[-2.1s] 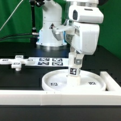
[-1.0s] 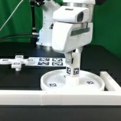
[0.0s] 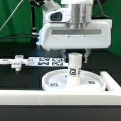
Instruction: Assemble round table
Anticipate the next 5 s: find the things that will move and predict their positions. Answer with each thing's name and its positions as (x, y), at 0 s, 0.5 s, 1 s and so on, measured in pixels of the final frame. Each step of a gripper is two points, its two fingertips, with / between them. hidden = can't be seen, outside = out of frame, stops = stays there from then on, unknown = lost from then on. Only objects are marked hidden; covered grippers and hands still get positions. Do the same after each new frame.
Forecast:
gripper: (68, 63)/(82, 62) (68, 62)/(82, 63) (70, 62)/(82, 63) (71, 61)/(80, 64) (75, 62)/(79, 65) (76, 61)/(79, 65) (75, 61)/(86, 65) (69, 63)/(89, 64) (67, 64)/(89, 63) (71, 64)/(90, 61) (68, 65)/(84, 60)

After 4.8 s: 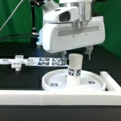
white cylindrical table leg: (75, 66) (75, 66) (75, 66) (75, 66) (75, 66) (75, 66) (74, 66) (73, 67) (72, 67) (73, 67) (75, 67)
white round tabletop: (74, 82) (74, 82) (74, 82) (74, 82) (74, 82) (74, 82) (72, 82) (71, 82) (71, 82) (73, 82) (74, 82)
gripper: (67, 64)/(85, 60) (71, 66)/(82, 61) (77, 67)/(81, 61) (79, 67)/(77, 61) (79, 67)/(72, 61) (76, 66)/(72, 62) (72, 66)/(71, 62) (68, 66)/(73, 63) (66, 66)/(76, 63) (67, 65)/(80, 64) (68, 64)/(81, 65)

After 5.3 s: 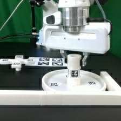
gripper: (69, 64)/(81, 65) (73, 63)/(81, 66) (74, 63)/(80, 66) (69, 63)/(85, 66) (67, 64)/(88, 64) (66, 65)/(87, 63) (69, 66)/(87, 62) (71, 66)/(85, 62) (75, 68)/(80, 62) (77, 68)/(76, 62) (75, 68)/(73, 63)

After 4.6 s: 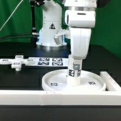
gripper: (76, 69)/(75, 62) (75, 68)/(73, 63) (74, 68)/(73, 63) (71, 67)/(77, 64) (70, 67)/(79, 64) (69, 66)/(80, 65) (57, 57)/(74, 55) (52, 54)/(69, 52) (27, 56)/(44, 54) (26, 57)/(41, 54) (13, 58)/(28, 55)

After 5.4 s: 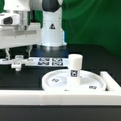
white cross-shaped table base: (18, 62) (18, 62) (18, 62) (20, 61) (20, 61) (20, 61) stops
gripper: (10, 60)/(24, 57) (10, 61)/(24, 58) (9, 64)/(24, 60) (10, 63)/(24, 60) (10, 58)/(24, 56) (8, 57)/(22, 55) (4, 54)/(17, 55) (7, 54)/(20, 55) (12, 54)/(26, 54) (15, 57)/(28, 58) (14, 61)/(27, 60)

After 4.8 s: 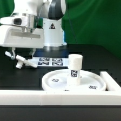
white cross-shaped table base: (21, 60) (20, 60) (19, 59) (26, 55) (30, 53) (35, 52) (43, 49) (53, 46) (65, 45) (77, 43) (78, 45)
gripper: (14, 60)/(28, 59) (13, 63)/(26, 62) (14, 63)/(23, 62) (18, 60)/(28, 58) (24, 58)/(34, 54) (31, 55)/(40, 51) (39, 55)/(47, 50) (53, 50)/(61, 45) (60, 50)/(68, 44) (74, 47)/(82, 42) (74, 49)/(82, 44)

